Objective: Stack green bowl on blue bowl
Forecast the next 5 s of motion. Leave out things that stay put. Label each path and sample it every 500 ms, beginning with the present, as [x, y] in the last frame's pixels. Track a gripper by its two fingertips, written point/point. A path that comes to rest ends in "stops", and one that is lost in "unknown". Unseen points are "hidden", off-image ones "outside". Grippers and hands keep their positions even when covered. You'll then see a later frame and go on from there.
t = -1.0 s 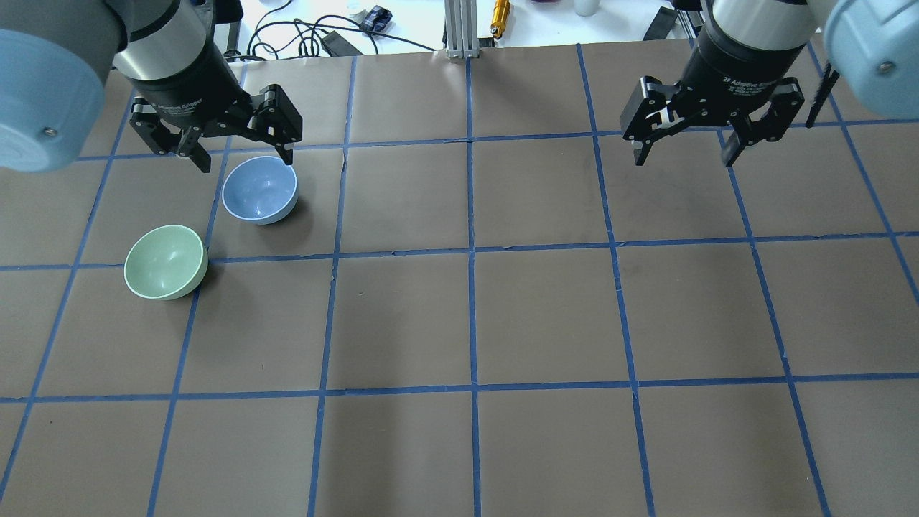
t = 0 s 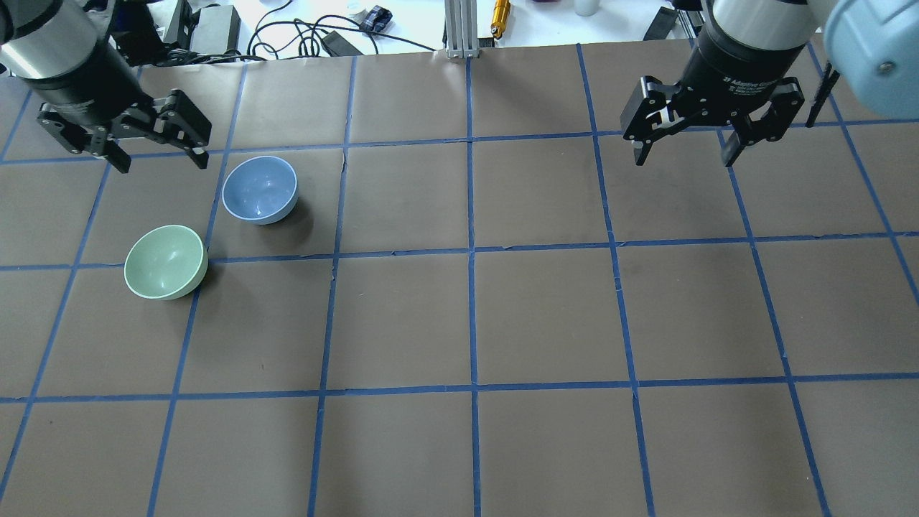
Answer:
green bowl: [165, 263] [165, 263] [165, 263] [165, 263] [165, 263] [164, 263] [159, 251] [166, 206] [212, 177] [241, 169] [251, 178]
robot's left gripper: [132, 168]/[204, 164] [62, 203]/[125, 200] [68, 229]/[124, 225] [90, 253]/[139, 248] [105, 266]/[148, 263] [123, 270]/[143, 269] [122, 260]/[124, 260] [139, 206]/[141, 206] [188, 177]/[190, 177] [214, 177]/[216, 177] [222, 189]/[224, 189]

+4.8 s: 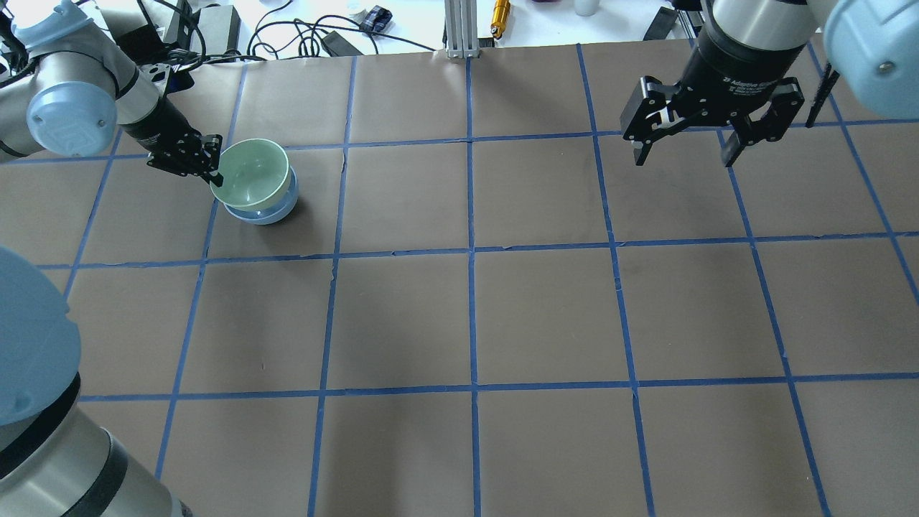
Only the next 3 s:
robot's left gripper: [220, 186]/[222, 185] [221, 190]/[223, 189] [221, 192]/[223, 191] [207, 188]/[232, 183] [191, 171]/[233, 167] [217, 150]/[274, 145] [233, 161]/[306, 155]

